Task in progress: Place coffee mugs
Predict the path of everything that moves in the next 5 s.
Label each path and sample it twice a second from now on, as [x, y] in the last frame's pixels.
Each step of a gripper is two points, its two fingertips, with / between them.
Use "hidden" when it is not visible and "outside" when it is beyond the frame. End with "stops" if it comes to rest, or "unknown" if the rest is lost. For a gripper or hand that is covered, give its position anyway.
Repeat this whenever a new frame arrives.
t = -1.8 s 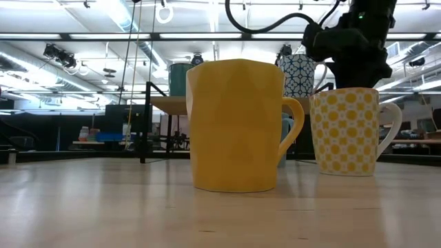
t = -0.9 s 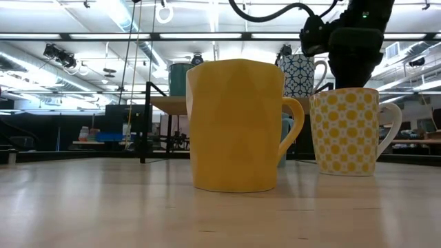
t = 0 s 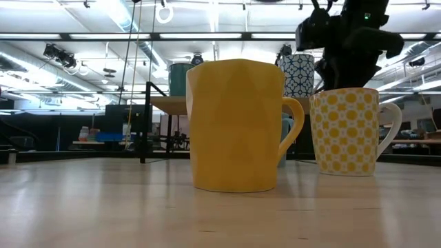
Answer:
white mug with yellow dots: [347, 132] [346, 132] [339, 131] [323, 118] [285, 57] [269, 50] [264, 54] [264, 56] [260, 70] [258, 73] [256, 74]
robot's left gripper: outside outside outside outside [162, 30]/[157, 16] [166, 26]/[162, 10] stops
robot's right gripper: [334, 112]/[327, 112] [321, 108]/[309, 109] [314, 109]/[312, 110] [305, 98]/[305, 98] [282, 48]/[282, 48] [260, 34]/[260, 34] [264, 44]/[264, 44] [263, 47]/[263, 47] [258, 61]/[258, 61] stops

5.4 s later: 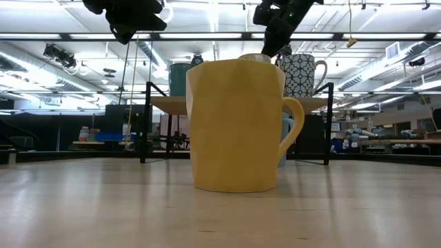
robot's left gripper: [166, 26]/[162, 10] [166, 26]/[162, 10] [166, 26]/[162, 10] [166, 26]/[162, 10] [166, 26]/[162, 10] [166, 26]/[162, 10] outside outside [249, 22]/[256, 8] [256, 80]/[262, 77] [262, 99]/[268, 98]
robot's right gripper: [258, 62]/[258, 64] [248, 38]/[248, 41] [250, 29]/[247, 34] [254, 49]/[253, 51] [266, 59]/[264, 59] [275, 60]/[273, 61] [280, 18]/[277, 22] outside outside outside outside

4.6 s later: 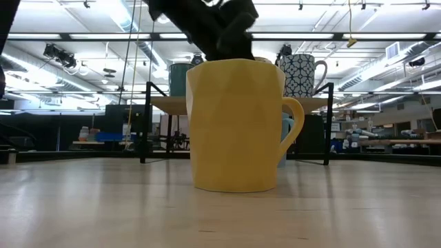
light blue mug: [266, 140] [266, 140] [264, 140] [263, 140] [259, 140] [256, 140] [266, 119] [269, 74] [258, 44] [230, 53] [220, 60]
robot's left gripper: [257, 85]/[263, 82] [263, 101]/[269, 101] [263, 114]/[267, 116] [262, 115]/[266, 117] [260, 117]/[263, 118] [261, 117]/[262, 118] [272, 97]/[273, 97] [279, 46]/[280, 45] [265, 22]/[266, 21] [233, 31]/[234, 30] [225, 44]/[226, 43]
robot's right gripper: outside outside [390, 0]/[374, 14] outside/[376, 8] outside/[375, 4] outside/[375, 4] outside/[374, 4] outside/[374, 3] outside/[374, 3] outside/[373, 4] outside

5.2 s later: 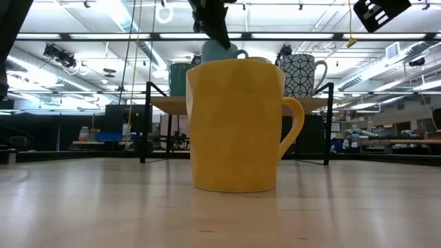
light blue mug: [220, 62] [220, 65] [220, 65] [222, 73] [221, 75] stops
robot's left gripper: [227, 45]/[227, 45] [227, 51]/[227, 51] [227, 51]/[227, 50] [231, 61]/[232, 60] [229, 62]/[231, 61] [227, 62]/[231, 61] [225, 62]/[228, 62] [242, 20]/[246, 14] outside outside [286, 42]/[312, 20]

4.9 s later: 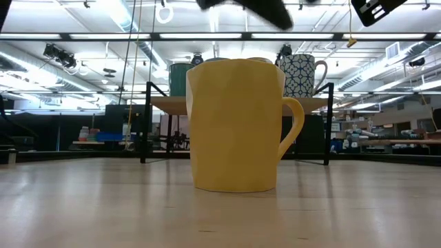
yellow faceted mug: [237, 125] [237, 125] [235, 126] [216, 127] [198, 117] [195, 82] [187, 41] [182, 34] [183, 48] [182, 50] [180, 68]
robot's left gripper: [286, 26]/[311, 1] [256, 72]/[277, 61] [255, 84]/[276, 74] [226, 110]/[236, 108] [187, 115]/[186, 115] [181, 59]/[178, 58] [180, 14]/[177, 13] [171, 21]/[169, 20] [177, 39]/[176, 38] [174, 39]/[172, 38] [171, 61]/[169, 60]

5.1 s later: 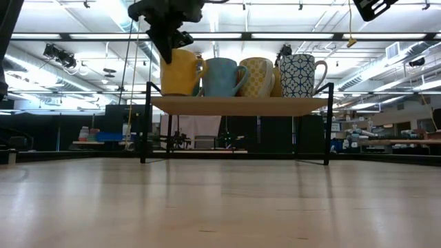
robot's left gripper: [172, 63]/[170, 63] [173, 65]/[172, 65] [172, 72]/[169, 71] [173, 73]/[168, 72] [174, 70]/[169, 69] [179, 48]/[174, 47] [197, 22]/[195, 17] outside outside outside outside

